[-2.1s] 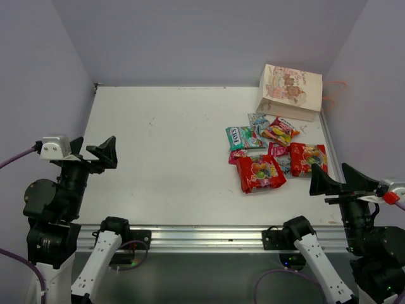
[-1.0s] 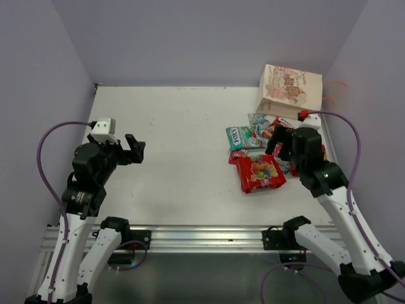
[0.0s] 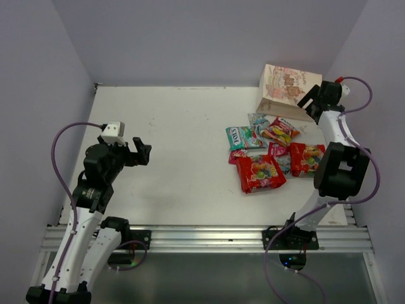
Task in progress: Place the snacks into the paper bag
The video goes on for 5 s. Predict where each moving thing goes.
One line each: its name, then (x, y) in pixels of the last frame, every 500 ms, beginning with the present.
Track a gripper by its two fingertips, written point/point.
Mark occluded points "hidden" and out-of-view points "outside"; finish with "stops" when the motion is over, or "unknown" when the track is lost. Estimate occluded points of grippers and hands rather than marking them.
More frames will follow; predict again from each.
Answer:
printed paper bag with orange handles: (290, 92) (290, 92) (290, 92) (289, 92) (284, 91) (277, 89) (261, 89) (229, 90) (206, 99) (193, 117) (193, 121)
robot's left gripper: (127, 144)/(150, 146) (129, 144)/(151, 146) (130, 145)/(152, 147) (130, 146)/(152, 147) (131, 146)/(153, 148) (131, 146)/(153, 148) (131, 146)/(153, 148) (130, 146)/(152, 147) (128, 145)/(151, 147) (124, 143)/(147, 142) (122, 140)/(144, 136)
robot's right gripper: (303, 106)/(320, 119) (311, 102)/(325, 115) (307, 100)/(320, 111) (308, 98)/(322, 109) (306, 99)/(313, 103) (306, 96)/(306, 96) (301, 81)/(301, 81) (255, 73)/(255, 73) (214, 77)/(214, 77) (187, 114)/(187, 114) (176, 128)/(176, 128)

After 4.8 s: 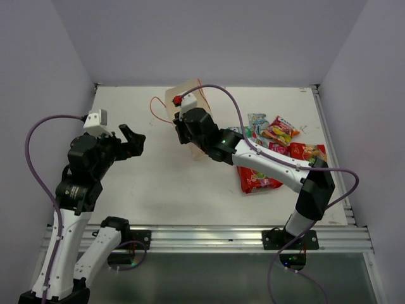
printed paper bag with orange handles: (192, 119) (194, 125) (195, 125) (200, 125) (201, 125) (202, 125) (202, 125) (201, 125) (200, 126) (172, 121) (158, 122)
robot's left gripper: (121, 139)/(144, 136) (126, 139)/(148, 134) (137, 133)/(157, 128) (147, 127)/(165, 121) (153, 118)/(172, 112) (167, 121)/(189, 116) (171, 124)/(193, 119) (174, 123)/(189, 119) (179, 119)/(179, 119) (157, 107)/(157, 107) (141, 109)/(141, 109)
robot's right gripper: (177, 127)/(177, 127) (174, 127)/(174, 127) (172, 129)/(175, 128) (169, 127)/(186, 123) (177, 119)/(202, 111) (203, 118)/(230, 111) (230, 139)/(256, 135) (238, 148)/(264, 144) (240, 148)/(266, 144) (238, 149)/(264, 144) (255, 148)/(278, 151)

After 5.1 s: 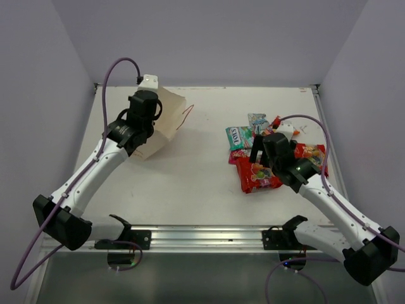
large red fruit candy bag: (260, 174) (254, 173) (228, 170) (216, 168) (216, 168) (216, 168) (216, 168) (218, 165) (225, 154) (229, 121) (214, 99)
small pink snack packet: (239, 156) (238, 156) (234, 153) (225, 149) (225, 149) (225, 149) (225, 149) (225, 149) hidden (225, 149) (225, 149)
robot's right gripper: (254, 153)/(277, 156) (252, 177)/(266, 178) (211, 177)/(225, 175) (199, 166)/(218, 163) (224, 152)/(244, 153) (225, 160)/(242, 164) (221, 165)/(231, 168) (225, 162)/(225, 162) (231, 150)/(232, 151) (234, 116)/(235, 117) (220, 98)/(221, 98)

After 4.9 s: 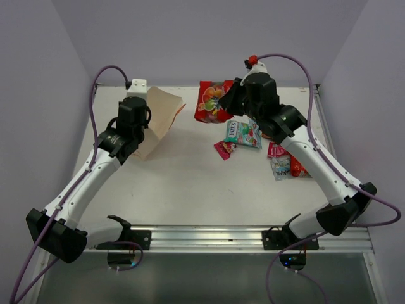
printed paper bag with orange handles: (154, 123) (154, 123) (154, 123) (153, 125) (153, 133) (158, 138) (161, 140) stops
large red fruit candy bag: (216, 102) (204, 77) (173, 92) (173, 114) (174, 138) (171, 146) (171, 148) (170, 148) (165, 146) (163, 143) (163, 142)
robot's left gripper: (134, 112)/(134, 112) (133, 112)/(133, 112) (133, 112)/(133, 112) (136, 112)/(136, 112) (139, 113)/(139, 113) (154, 122)/(154, 121) (160, 124)/(160, 124) (166, 127)/(166, 127) (163, 128)/(163, 128) (160, 128)/(160, 128) (156, 129)/(156, 129)
robot's right gripper: (221, 100)/(223, 100) (209, 77)/(211, 77) (177, 91)/(178, 91) (178, 111)/(179, 112) (177, 134)/(178, 135) (172, 142)/(173, 142) (172, 147)/(173, 147) (168, 149)/(170, 150) (159, 155)/(166, 158) (170, 148)/(186, 149) (219, 147)/(243, 147)

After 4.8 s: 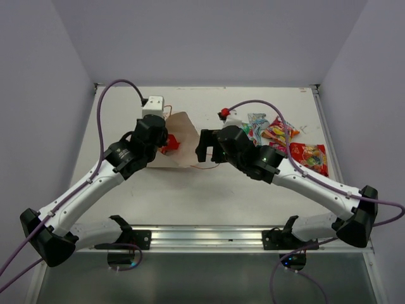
printed paper bag with orange handles: (166, 140) (160, 136) (157, 134) (155, 134) stops
large red fruit candy bag: (164, 143) (160, 140) (158, 138) stops
large red fruit candy bag: (309, 160) (309, 160) (308, 161) (308, 161) (308, 163) (285, 154) (245, 164) (211, 180) (207, 181) stops
robot's left gripper: (158, 130)/(158, 130) (148, 123)/(148, 123) (149, 124)/(149, 124) (147, 126)/(147, 126) stops
robot's right gripper: (197, 149)/(220, 147) (264, 144)/(287, 151) (292, 151)/(311, 161) (290, 162)/(301, 167) (303, 158)/(303, 158) (287, 143)/(287, 143) (234, 168)/(235, 168) (191, 180)/(197, 181) (181, 176)/(199, 177) (211, 180)/(229, 189) (219, 183)/(233, 194)

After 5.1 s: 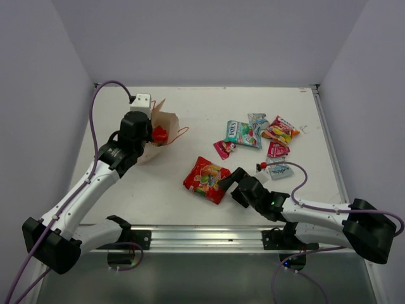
printed paper bag with orange handles: (153, 132) (153, 132) (153, 132) (153, 132) (154, 132) (157, 134) (160, 136) (161, 137) stops
large red fruit candy bag: (207, 181) (206, 180) (206, 178) (210, 177) (218, 178) (227, 162) (228, 133) (209, 120) (186, 124) (176, 135) (169, 138)
robot's left gripper: (144, 125)/(144, 125) (144, 126)/(144, 126) (144, 126)/(144, 126) (145, 126)/(145, 126) (146, 126)/(146, 126) (146, 123)/(146, 123) (146, 123)/(146, 123) (148, 124)/(148, 124) (149, 125)/(149, 125) (150, 125)/(151, 125) (154, 126)/(154, 126)
robot's right gripper: (219, 182)/(232, 194) (216, 181)/(230, 192) (216, 177)/(223, 186) (219, 177)/(220, 177) (228, 177)/(229, 177) (236, 164)/(237, 164) (236, 129)/(237, 129) (218, 114)/(219, 114) (192, 120)/(193, 120) (184, 131)/(184, 131) (176, 135)/(176, 135)

